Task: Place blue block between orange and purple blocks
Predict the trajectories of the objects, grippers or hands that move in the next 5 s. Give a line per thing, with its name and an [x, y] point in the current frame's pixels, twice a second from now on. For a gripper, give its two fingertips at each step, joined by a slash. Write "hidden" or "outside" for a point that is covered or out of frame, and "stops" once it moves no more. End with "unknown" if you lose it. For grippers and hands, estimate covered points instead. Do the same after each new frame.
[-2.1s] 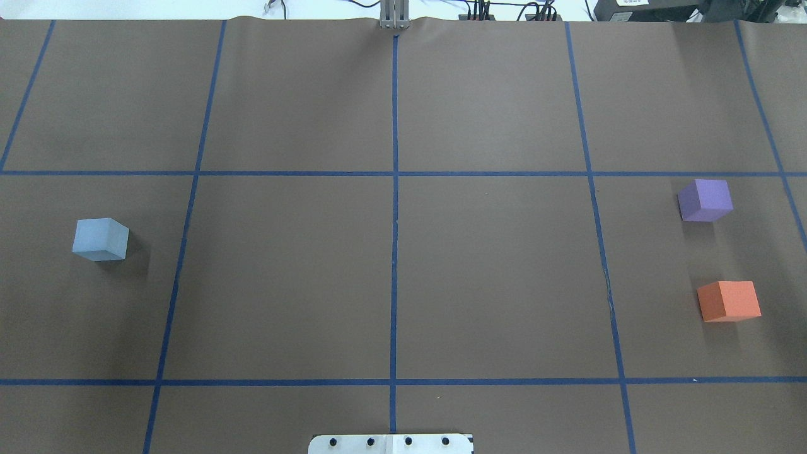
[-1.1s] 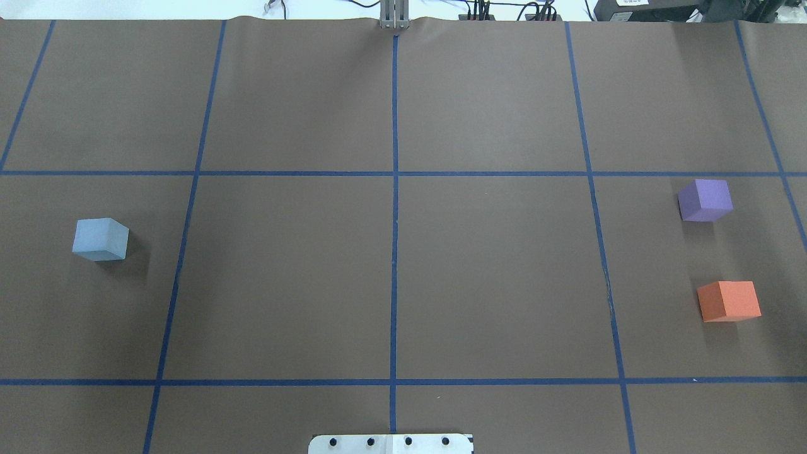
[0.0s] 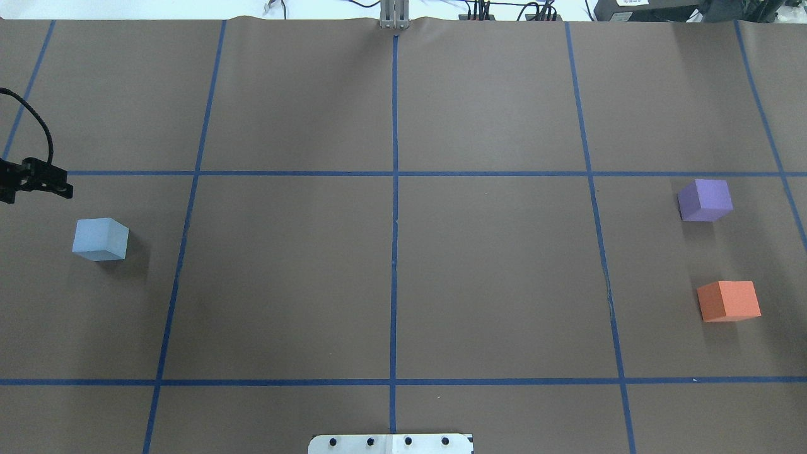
light blue block: [101, 240] [101, 240] [101, 239] [100, 237] [100, 235] [122, 211] [260, 156] [318, 168] [369, 185] [394, 198] [396, 201]
robot's left gripper: [13, 195]/[67, 191] [56, 217]/[106, 214] [67, 226]/[115, 224] [79, 241]/[126, 241] [92, 245]/[121, 245] [126, 206]/[159, 205] [234, 166]/[268, 164] [332, 171]/[362, 170] [367, 193]/[395, 193] [380, 207]/[407, 208] [374, 206]/[417, 207]

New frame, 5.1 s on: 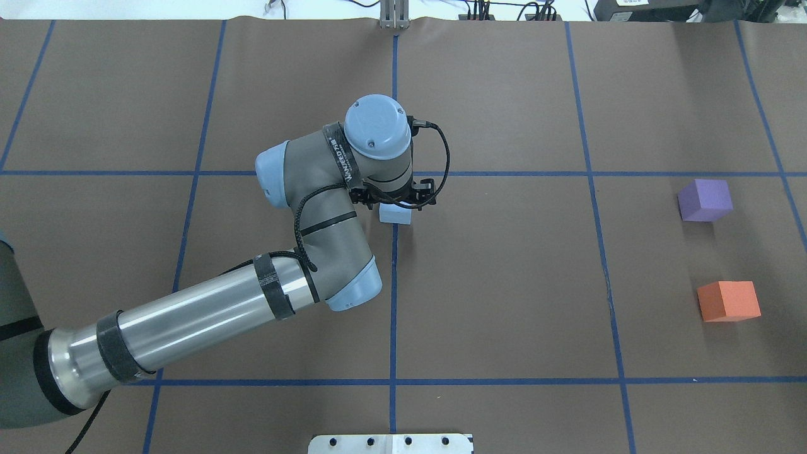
light blue block: [396, 202] [396, 202] [396, 202] [396, 202] [396, 202] [396, 202] [396, 202] [397, 199] [405, 184] [413, 168] [436, 152]
robot's left gripper: [372, 201]/[417, 203] [343, 155]/[390, 155] [236, 105]/[283, 111] [115, 79]/[161, 90] [34, 68]/[82, 83] [5, 64]/[53, 81] stops
robot's right gripper: outside [761, 102]/outside [608, 103]/[659, 107] [483, 126]/[536, 130] [403, 149]/[453, 151] [381, 175]/[428, 174] [376, 188]/[422, 187] [376, 200]/[420, 197] [380, 204]/[416, 202] [379, 192]/[407, 192] [421, 152]/[454, 154]

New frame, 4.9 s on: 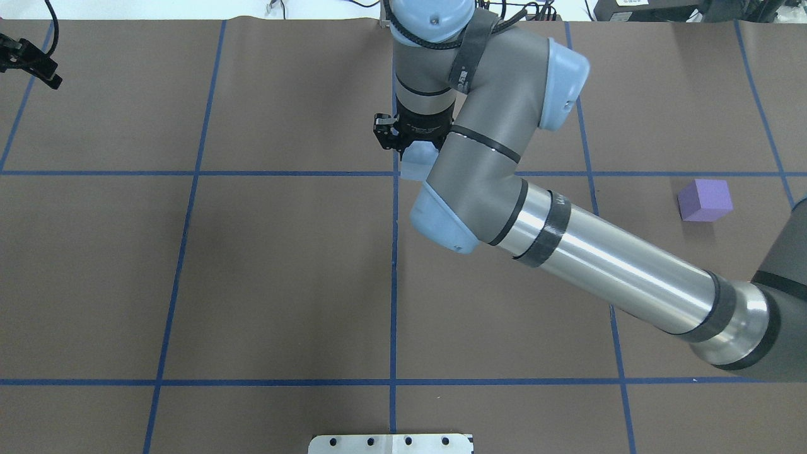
light blue block: [420, 155] [537, 153] [653, 165] [717, 199] [736, 213] [738, 220] [729, 234] [723, 242] [716, 246] [709, 249] [707, 250]
robot's right gripper: [409, 158]/[441, 159] [537, 133]/[574, 134] [640, 154]/[676, 153] [694, 197]/[725, 196] [715, 215]/[745, 212] [718, 222]/[747, 219] [709, 235]/[738, 232] [704, 244]/[732, 241] [695, 250]/[723, 246] [690, 253]/[718, 249] [686, 250]/[721, 245]

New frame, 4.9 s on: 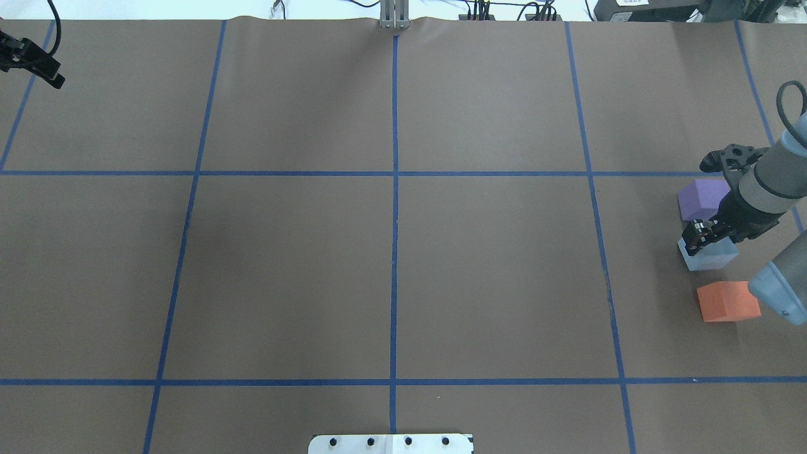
robot's left gripper: [12, 67]/[59, 83] [13, 67]/[60, 83] [6, 66]/[53, 83] outside outside outside outside outside stops
robot's right gripper: [687, 251]/[719, 246] [690, 236]/[737, 231] [737, 197]/[786, 193] outside outside outside stops

